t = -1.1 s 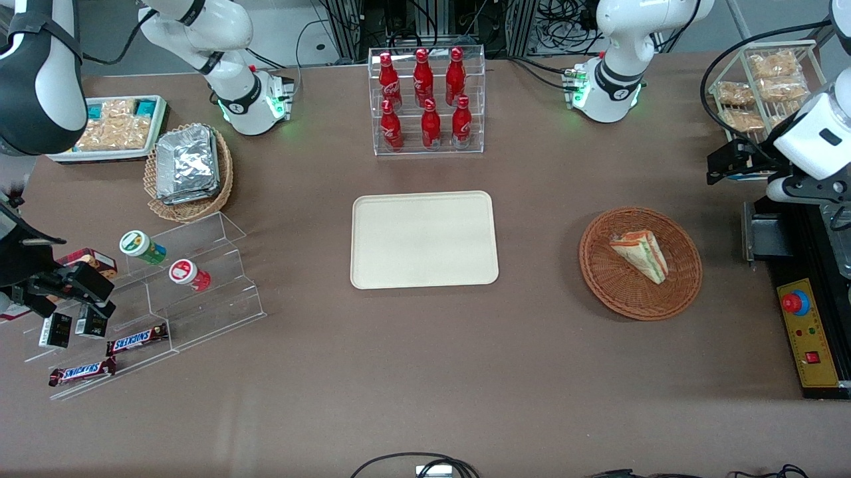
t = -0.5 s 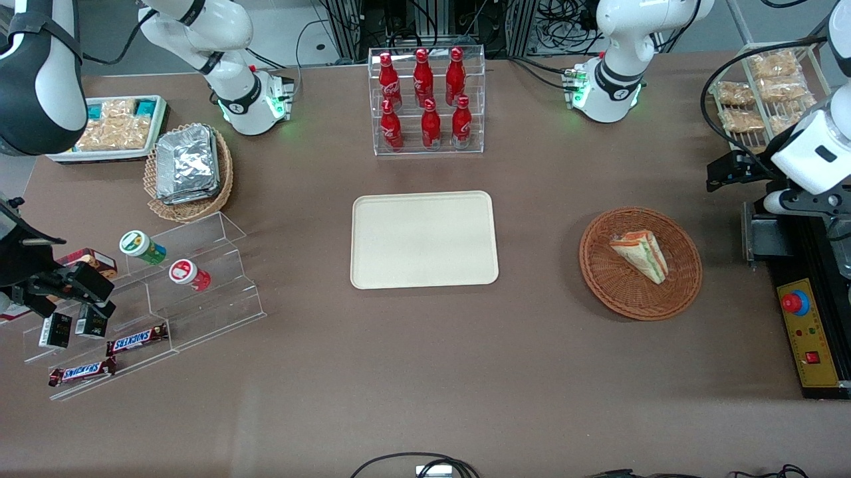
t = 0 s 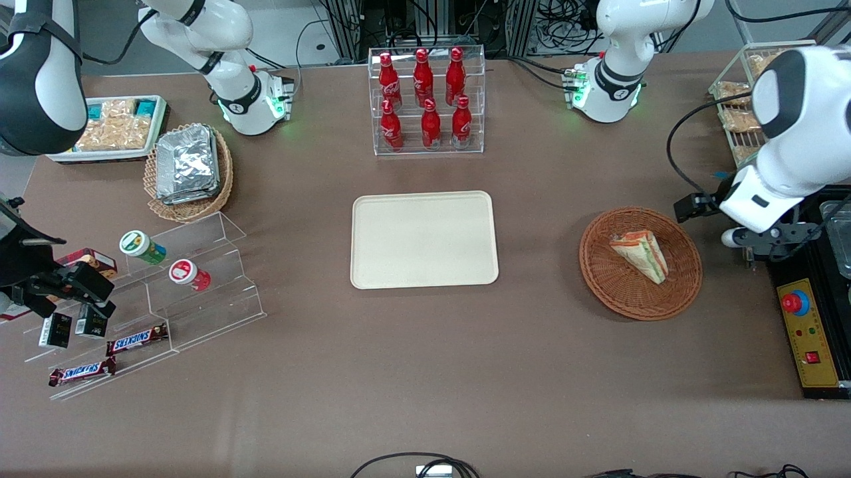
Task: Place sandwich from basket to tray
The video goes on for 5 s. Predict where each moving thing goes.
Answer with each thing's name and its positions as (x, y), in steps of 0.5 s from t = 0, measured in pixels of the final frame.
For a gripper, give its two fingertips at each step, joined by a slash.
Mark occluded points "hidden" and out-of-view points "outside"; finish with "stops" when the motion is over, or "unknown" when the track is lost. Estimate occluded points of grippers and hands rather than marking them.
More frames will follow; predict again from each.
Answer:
wrapped triangular sandwich: (641, 255) (641, 255) (641, 255) (641, 255) (641, 255) (643, 255) (658, 252) (652, 249) (614, 246) (570, 244) (528, 241)
gripper: (682, 218)/(728, 214) (658, 236)/(696, 223) (647, 249)/(678, 231) (636, 255)/(663, 236) (631, 258)/(656, 239) (639, 255)/(649, 247) (654, 252)/(659, 248) (655, 246)/(662, 242) (611, 242)/(619, 239) (563, 233)/(569, 232) (519, 222)/(526, 221)

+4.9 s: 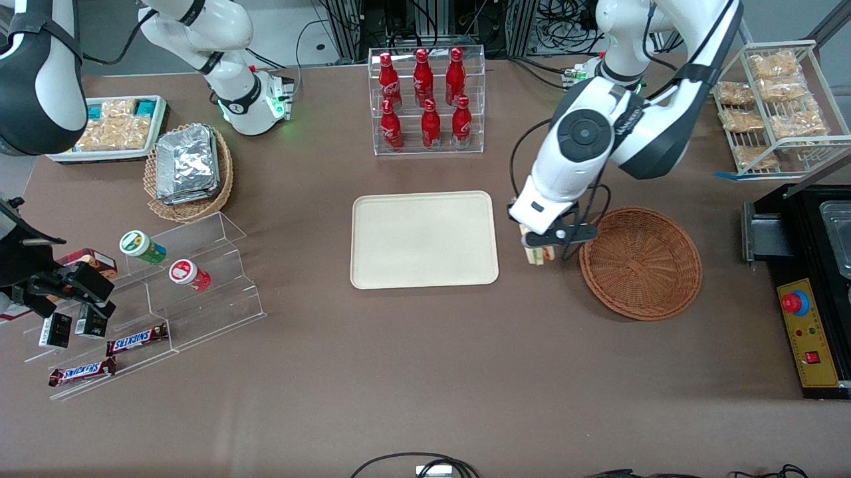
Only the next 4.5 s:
wrapped triangular sandwich: (539, 242) (502, 238) (471, 233) (464, 230) (458, 227) stops
gripper: (531, 224)/(538, 223) (499, 225)/(508, 225) (467, 223)/(477, 224) (455, 223)/(465, 224) (449, 219)/(466, 220) (441, 227)/(468, 227) (464, 252)/(492, 246) (517, 272)/(549, 257) (589, 263)/(629, 250) (614, 252)/(661, 238)

